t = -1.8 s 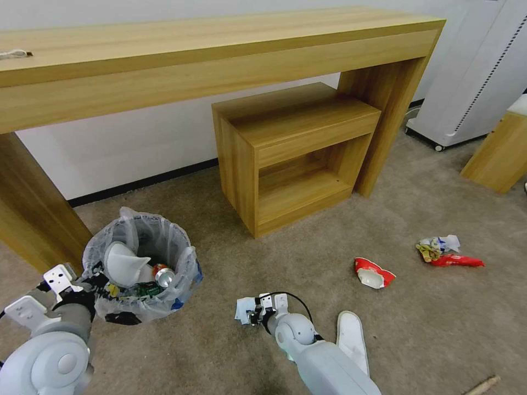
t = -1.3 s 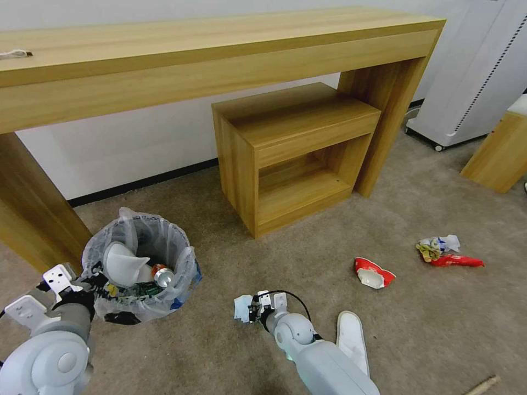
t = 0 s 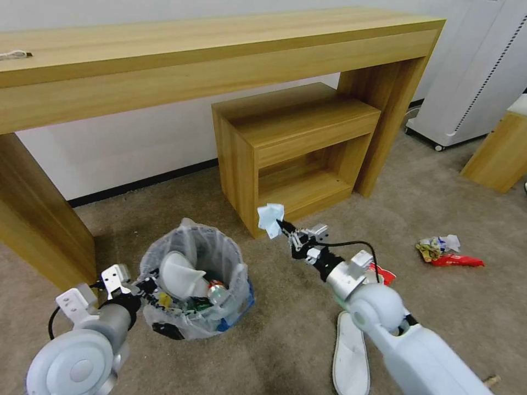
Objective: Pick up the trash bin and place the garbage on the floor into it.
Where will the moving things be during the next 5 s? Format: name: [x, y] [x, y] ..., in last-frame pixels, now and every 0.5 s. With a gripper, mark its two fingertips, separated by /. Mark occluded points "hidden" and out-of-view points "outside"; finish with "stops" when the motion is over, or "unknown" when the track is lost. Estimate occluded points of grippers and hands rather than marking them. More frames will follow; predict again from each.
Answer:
trash bin with plastic liner: [196, 281] [215, 289] [218, 288] [221, 288] [219, 286] [210, 284] [201, 282] stops
light blue face mask: [271, 220] [242, 230] [237, 252] [233, 275] [228, 288] [222, 286] [217, 285] stops
wooden stick: [468, 394] [468, 394] [468, 394] [468, 394] [468, 394] [468, 394] [468, 394] [461, 388] [449, 375] [413, 344] [372, 317]
white slipper: [352, 356] [352, 356] [352, 356] [352, 356] [352, 356] [352, 356] [352, 356] [346, 354] [337, 349] [312, 339] [282, 332]
robot's left gripper: [159, 273]/[160, 272] [177, 277]/[178, 276] [181, 275]/[181, 275] [184, 274]/[184, 274] [183, 274]/[184, 274] [180, 272]/[181, 272] [161, 272]/[162, 272] stops
robot's right gripper: [278, 219]/[278, 220] [251, 233]/[251, 233] [233, 257]/[233, 257] [231, 256]/[228, 262] [244, 241]/[230, 268] [259, 232]/[240, 268] [356, 192]/[321, 202] [411, 206]/[371, 208] [404, 206]/[365, 208] stops

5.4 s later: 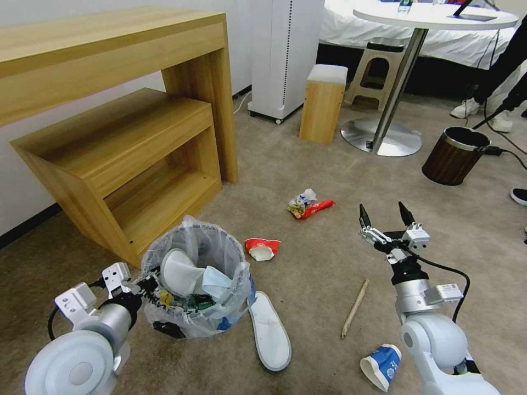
blue and white paper cup: [381, 366] [381, 366] [381, 366] [381, 366] [381, 366] [381, 366] [381, 366] [380, 364] [378, 359] [379, 348] [374, 310]
robot's right gripper: [401, 204]/[362, 207] [418, 242]/[376, 244] [409, 295]/[371, 303] [402, 345]/[367, 356] [394, 359]/[362, 371] [396, 355]/[364, 366] [397, 353]/[366, 363] [396, 361]/[367, 372] [390, 359]/[374, 365] [384, 356]/[384, 356] [383, 312]/[383, 312]

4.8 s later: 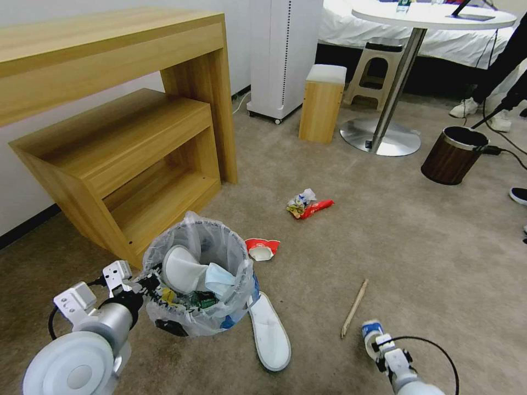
trash bin with plastic liner: [201, 277] [203, 280] [210, 286] [236, 298] [251, 305] [259, 309] [262, 312] [250, 302] [224, 287] [200, 281] [190, 277]
light blue face mask: [220, 280] [221, 283] [227, 290] [253, 301] [268, 308] [276, 312] [280, 315] [267, 305] [241, 291] [216, 284] [207, 281]
blue and white paper cup: [375, 339] [372, 266] [347, 212] [291, 238] [263, 259] [256, 269] [254, 280] [244, 301] [221, 302] [197, 296] [188, 293]
robot's left gripper: [161, 267]/[162, 267] [163, 270]/[164, 270] [172, 274]/[172, 274] [201, 282]/[202, 282] [211, 283]/[212, 283] [219, 286]/[220, 286] [225, 290]/[225, 290] [218, 285]/[218, 285] [189, 271]/[190, 271] [160, 268]/[160, 267] [148, 264]/[149, 264]
robot's right gripper: [383, 341]/[383, 341] [379, 261]/[379, 261] [353, 220]/[353, 220] [286, 238]/[286, 238] [271, 264]/[271, 264] [264, 271]/[264, 271] [263, 269]/[263, 270] [277, 256]/[267, 285] [339, 205]/[306, 223] [388, 224]/[353, 231] [385, 258]/[352, 258]

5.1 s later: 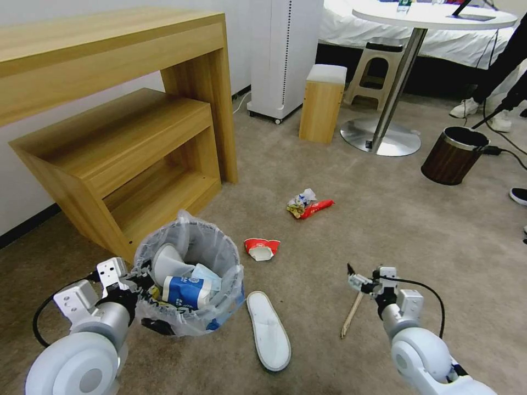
trash bin with plastic liner: [189, 276] [198, 278] [201, 277] [203, 278] [204, 278] [205, 278] [206, 278] [209, 281] [214, 285] [218, 290] [228, 300]
light blue face mask: [206, 281] [215, 281] [217, 280] [219, 280] [221, 281] [222, 281] [223, 281] [226, 283] [230, 288] [235, 293] [244, 302]
blue and white paper cup: [187, 292] [196, 293] [198, 292] [201, 293] [202, 294] [202, 294] [204, 293] [207, 296] [211, 300] [215, 304] [224, 315]
wooden stick: [355, 308] [355, 308] [355, 308] [355, 308] [355, 308] [355, 308] [355, 308] [346, 281] [330, 237] [315, 193] [284, 190]
robot's left gripper: [150, 263]/[150, 263] [159, 264]/[160, 263] [161, 263]/[162, 263] [163, 263]/[164, 263] [165, 264]/[166, 264] [166, 264]/[167, 264] [167, 264]/[168, 263] [169, 264]/[170, 264] [169, 265]/[170, 264] [180, 275]/[180, 275] [194, 283]/[194, 283]
robot's right gripper: [381, 268]/[348, 266] [359, 302]/[329, 296] [347, 309]/[319, 300] [357, 308]/[328, 300] [361, 310]/[333, 300] [363, 322]/[334, 312] [359, 325]/[339, 318] [355, 323]/[351, 321] [352, 301]/[352, 301] [310, 220]/[310, 220] [279, 225]/[279, 225]

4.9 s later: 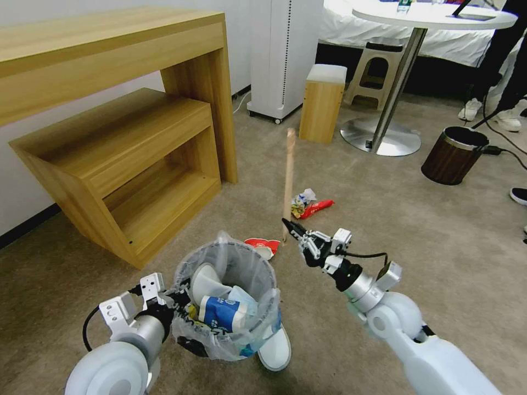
trash bin with plastic liner: [226, 300] [235, 302] [240, 304] [237, 303] [221, 299] [185, 289] [149, 279] [155, 280] [161, 280] [166, 278] [168, 279]
light blue face mask: [242, 302] [251, 304] [256, 305] [253, 306] [236, 302] [200, 293] [165, 284] [170, 285] [176, 285] [181, 283] [184, 284]
blue and white paper cup: [222, 314] [231, 316] [235, 318] [233, 317] [218, 313] [183, 304] [148, 295] [154, 295] [159, 295] [164, 294] [166, 295]
wooden stick: [288, 187] [267, 203] [253, 221] [247, 251] [224, 276] [188, 268] [152, 259] [156, 260] [161, 260] [166, 259] [169, 260]
robot's left gripper: [189, 282]/[190, 282] [202, 285]/[203, 285] [201, 283]/[201, 283] [199, 282]/[199, 281] [193, 277]/[193, 277] [141, 265]/[142, 265] [108, 268]/[109, 268] [115, 270]/[115, 270] [120, 270]/[120, 270] [125, 269]/[126, 269] [128, 269]/[128, 269]
robot's right gripper: [284, 221]/[284, 221] [262, 233]/[262, 233] [255, 257]/[255, 258] [258, 260]/[252, 272] [276, 243]/[260, 269] [360, 207]/[329, 213] [379, 235]/[345, 239] [377, 240]/[344, 245] [375, 242]/[341, 246] stops

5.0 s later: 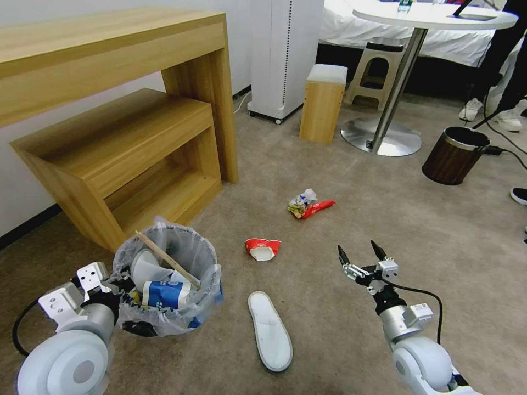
trash bin with plastic liner: [168, 279] [170, 279] [170, 279] [171, 278] [172, 277] [173, 277] [175, 276] [176, 277] [192, 287] [209, 296] [221, 304]
light blue face mask: [184, 284] [185, 285] [185, 285] [187, 283] [188, 282] [189, 282] [190, 281] [192, 282] [208, 292] [224, 301] [236, 309]
blue and white paper cup: [166, 295] [169, 295] [169, 295] [170, 294] [171, 293] [172, 293] [174, 293] [175, 294] [190, 303] [206, 311] [219, 318]
wooden stick: [169, 260] [170, 260] [171, 261] [172, 259] [173, 258] [174, 258] [175, 258] [177, 258] [194, 267] [211, 275] [224, 282]
white slipper: [270, 332] [278, 332] [278, 332] [278, 332] [277, 332] [273, 330] [272, 330] [273, 329] [263, 292] [252, 254] [244, 225]
robot's left gripper: [128, 269]/[128, 269] [130, 270]/[131, 269] [130, 270]/[131, 270] [130, 269]/[130, 268] [131, 267]/[132, 267] [134, 267]/[134, 267] [135, 267]/[135, 267] [137, 268]/[137, 267] [138, 268]/[138, 267] [153, 274]/[153, 274] [197, 290]/[197, 290]
robot's right gripper: [372, 243]/[339, 248] [361, 252]/[329, 258] [331, 297]/[302, 302] [307, 320]/[280, 327] [292, 330]/[267, 337] [287, 331]/[263, 335] [284, 328]/[274, 330] [278, 327]/[278, 327] [284, 313]/[284, 313] [302, 249]/[302, 250] [252, 241]/[252, 241]

